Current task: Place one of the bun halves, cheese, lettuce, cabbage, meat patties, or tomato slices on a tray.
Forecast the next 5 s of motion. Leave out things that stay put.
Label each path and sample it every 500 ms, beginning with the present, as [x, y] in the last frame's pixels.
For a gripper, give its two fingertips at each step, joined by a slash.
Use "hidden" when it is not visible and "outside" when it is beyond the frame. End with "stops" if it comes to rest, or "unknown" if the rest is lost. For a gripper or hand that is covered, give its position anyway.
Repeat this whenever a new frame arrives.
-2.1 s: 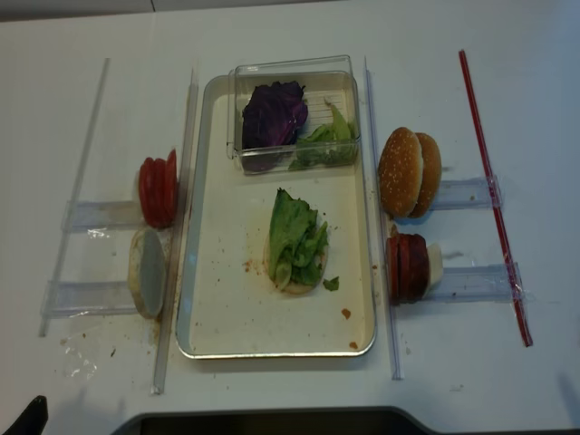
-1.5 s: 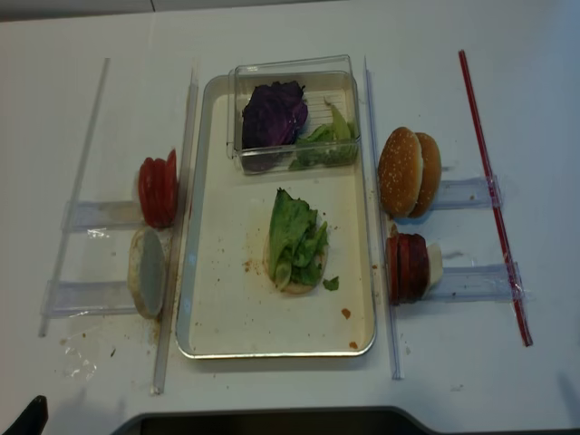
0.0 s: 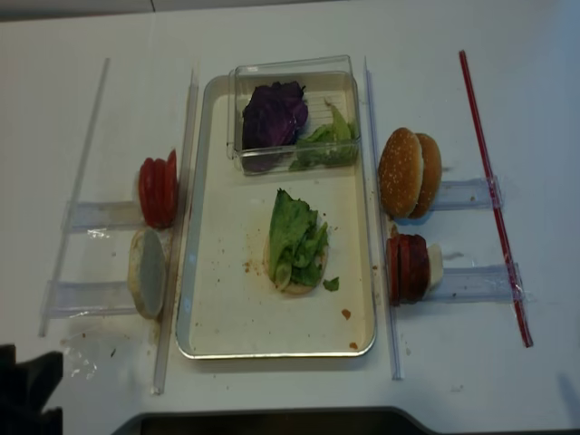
black robot gripper: [13, 346]/[61, 353] [37, 254]/[83, 257] [62, 162]/[104, 161] [91, 150]/[131, 150] [122, 164]/[160, 165] [142, 171]/[179, 174] [149, 172]/[186, 176] [154, 183]/[185, 186] [157, 188]/[176, 190] [163, 190]/[172, 191] [166, 180]/[173, 181]

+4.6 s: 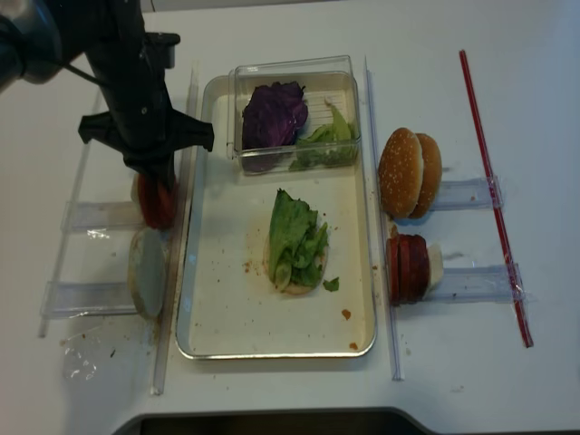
red tomato slice: [169, 188] [169, 183] [167, 175] [173, 173] [209, 192] [262, 222] [294, 217] [303, 222] [298, 235] stops
black robot gripper: [164, 190]/[171, 191] [166, 179]/[173, 180] [164, 173]/[171, 173] [169, 179]/[176, 176] [204, 201]/[211, 196] [255, 232]/[262, 225] [286, 227]/[292, 219] [295, 230]/[301, 224] [290, 242]/[296, 235] [288, 241]/[295, 234] [283, 244]/[295, 234]

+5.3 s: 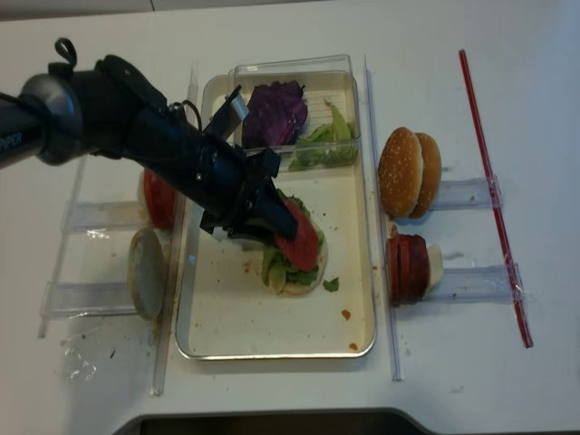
black robot gripper: [280, 246]/[295, 234] [273, 244]/[296, 230] [263, 230]/[287, 216] [233, 210]/[258, 203] [194, 193]/[222, 192] [152, 173]/[184, 176] [84, 158]/[118, 156] [43, 210]/[80, 208] [25, 288]/[58, 281] [15, 341]/[51, 339] [24, 362]/[61, 370]

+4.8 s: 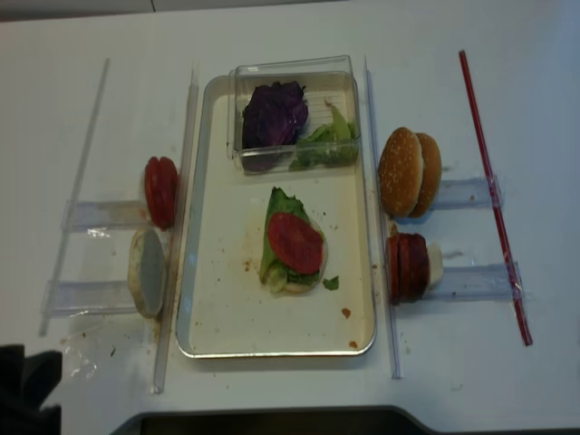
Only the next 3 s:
black robot gripper: [22, 346]/[61, 353] [28, 385]/[61, 393] [19, 385]/[54, 393] [11, 385]/[46, 392] [7, 387]/[51, 392] [3, 388]/[55, 392] [0, 390]/[59, 392]

